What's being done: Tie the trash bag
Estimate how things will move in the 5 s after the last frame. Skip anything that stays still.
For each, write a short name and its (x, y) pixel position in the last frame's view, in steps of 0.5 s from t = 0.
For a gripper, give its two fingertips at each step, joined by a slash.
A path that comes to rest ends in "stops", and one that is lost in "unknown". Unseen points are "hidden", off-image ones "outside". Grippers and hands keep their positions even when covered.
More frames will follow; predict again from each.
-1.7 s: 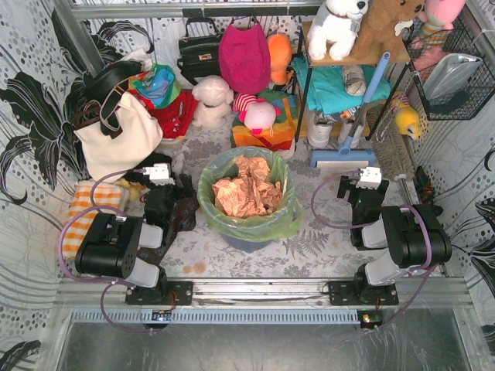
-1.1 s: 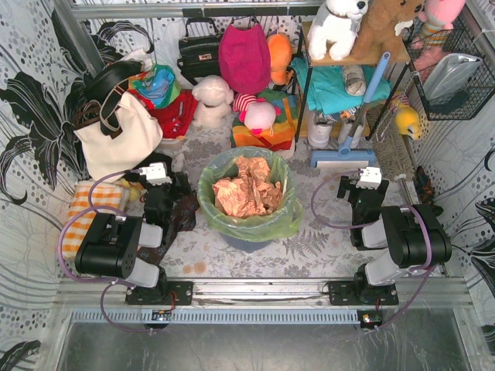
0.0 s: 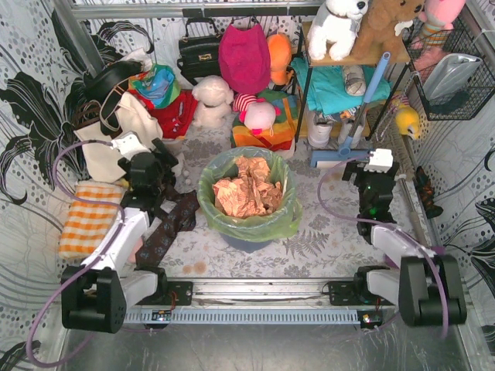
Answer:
green plastic trash bag: (249, 195) (249, 195) (249, 195) (249, 195) (249, 194) (247, 193) (246, 188) (248, 184) stops
blue trash bin: (247, 199) (247, 199) (247, 199) (247, 199) (246, 198) (245, 197) (244, 193) (247, 189) stops
robot's left gripper: (143, 161)/(166, 148) (158, 165)/(181, 153) (176, 166)/(196, 157) (196, 170)/(216, 166) (193, 170)/(213, 168) (196, 178)/(207, 177) (201, 181)/(203, 180) (203, 186)/(211, 185) (202, 187)/(213, 185) (205, 184)/(216, 182) (196, 184)/(211, 181)
robot's right gripper: (352, 159)/(380, 162) (343, 152)/(372, 154) (328, 180)/(345, 185) (321, 182)/(334, 187) (289, 198)/(303, 200) (278, 200)/(284, 201) (285, 190)/(285, 190) (286, 168)/(291, 169) (319, 158)/(333, 161) (301, 189)/(311, 191) (292, 189)/(300, 191)

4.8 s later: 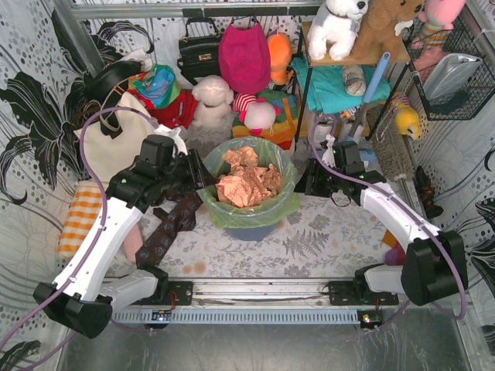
robot's left gripper: (203, 183)/(216, 181) (189, 194)/(204, 190) (201, 208)/(212, 204) (201, 193)/(213, 188) (178, 189)/(194, 184) (194, 213)/(208, 207) (208, 216)/(219, 211) (207, 210)/(211, 209) (209, 216)/(219, 211) (217, 212)/(219, 211) (212, 202)/(212, 202)
robot's right gripper: (294, 189)/(303, 191) (292, 192)/(297, 193) (291, 190)/(291, 190) (292, 189)/(292, 189) (296, 191)/(296, 191) (297, 191)/(297, 191) (297, 191)/(297, 191) (297, 190)/(297, 190) (297, 190)/(297, 190) (297, 190)/(297, 190) (301, 187)/(301, 187)

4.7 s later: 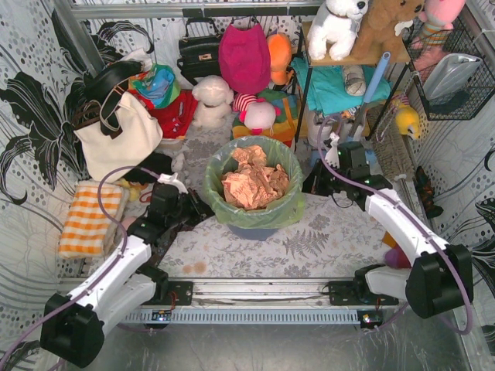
robot's left gripper: (217, 211)/(217, 211) (207, 195)/(207, 195) (200, 190)/(200, 190) (201, 212)/(210, 208) (205, 207)/(218, 202) (214, 217)/(215, 216) (211, 222)/(217, 219) (203, 208)/(213, 203) (212, 206)/(222, 201) (218, 204)/(218, 204) (207, 194)/(207, 194)
robot's right gripper: (298, 188)/(298, 188) (304, 188)/(304, 188) (308, 168)/(308, 168) (314, 188)/(314, 188) (316, 197)/(316, 197) (307, 191)/(307, 191) (294, 179)/(294, 179) (296, 182)/(296, 182) (296, 181)/(296, 181) (298, 181)/(298, 181) (310, 181)/(310, 181)

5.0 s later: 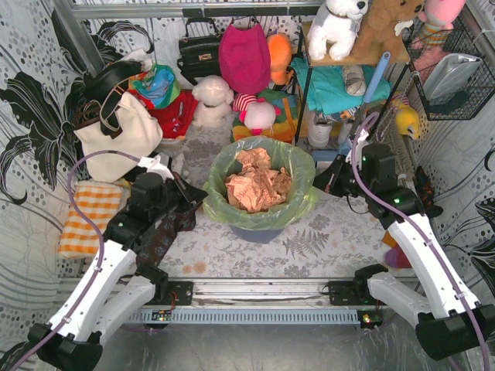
green plastic trash bag: (260, 184) (257, 185) (257, 186) (258, 186) (258, 185) (258, 181) (260, 183) (261, 185) (261, 191) (255, 192) (253, 193)
blue trash bin: (258, 190) (258, 190) (258, 190) (258, 190) (258, 190) (258, 192) (259, 195) (261, 198) (261, 201) (255, 206) (253, 208)
robot's left gripper: (207, 194)/(207, 194) (204, 187)/(204, 187) (207, 195)/(207, 195) (209, 194)/(209, 194) (210, 195)/(210, 195) (205, 182)/(205, 182) (207, 178)/(207, 178) (213, 182)/(213, 182) (215, 188)/(215, 188) (214, 179)/(214, 179) (213, 169)/(213, 169)
robot's right gripper: (310, 181)/(310, 181) (323, 187)/(323, 187) (304, 197)/(315, 201) (296, 205)/(307, 211) (297, 208)/(297, 208) (306, 187)/(306, 187) (311, 181)/(311, 181) (302, 182)/(302, 182) (289, 201)/(289, 201) (274, 194)/(274, 194) (279, 172)/(279, 172)

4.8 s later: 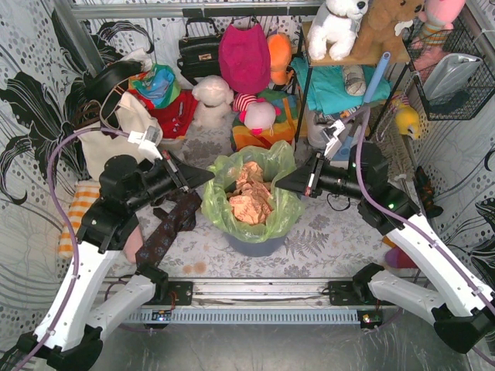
green plastic trash bag: (253, 192) (253, 194) (253, 196) (255, 191) (257, 184) (259, 178) (259, 174) (257, 174) (252, 173) stops
robot's left gripper: (214, 174)/(214, 174) (214, 159)/(214, 159) (215, 139)/(215, 139) (216, 132)/(216, 132) (229, 124)/(229, 124) (231, 101)/(231, 101) (221, 81)/(221, 81) (212, 119)/(212, 119) (200, 133)/(200, 133) (193, 118)/(201, 123) (186, 124)/(201, 131)
robot's right gripper: (275, 183)/(275, 183) (290, 159)/(290, 159) (300, 137)/(300, 137) (301, 134)/(301, 134) (300, 131)/(300, 131) (298, 111)/(298, 111) (304, 99)/(304, 99) (303, 128)/(303, 128) (274, 111)/(276, 108) (286, 143)/(292, 133) (290, 148)/(296, 137)

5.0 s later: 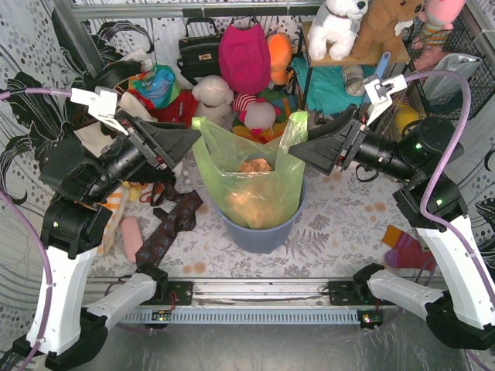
robot's left gripper: (185, 124)/(200, 130) (220, 143)/(228, 148) (219, 145)/(221, 154) (215, 147)/(223, 158) (211, 162)/(220, 172) (222, 162)/(227, 175) (223, 148)/(224, 163) (214, 130)/(217, 146) (207, 127)/(218, 142) (171, 106)/(191, 117) (187, 120)/(203, 122)
robot's right gripper: (290, 148)/(296, 137) (291, 148)/(297, 138) (292, 147)/(299, 138) (295, 148)/(301, 138) (294, 148)/(301, 138) (294, 149)/(300, 139) (296, 149)/(302, 138) (290, 131)/(296, 124) (291, 130)/(297, 125) (294, 117)/(296, 115) (297, 115)/(297, 115)

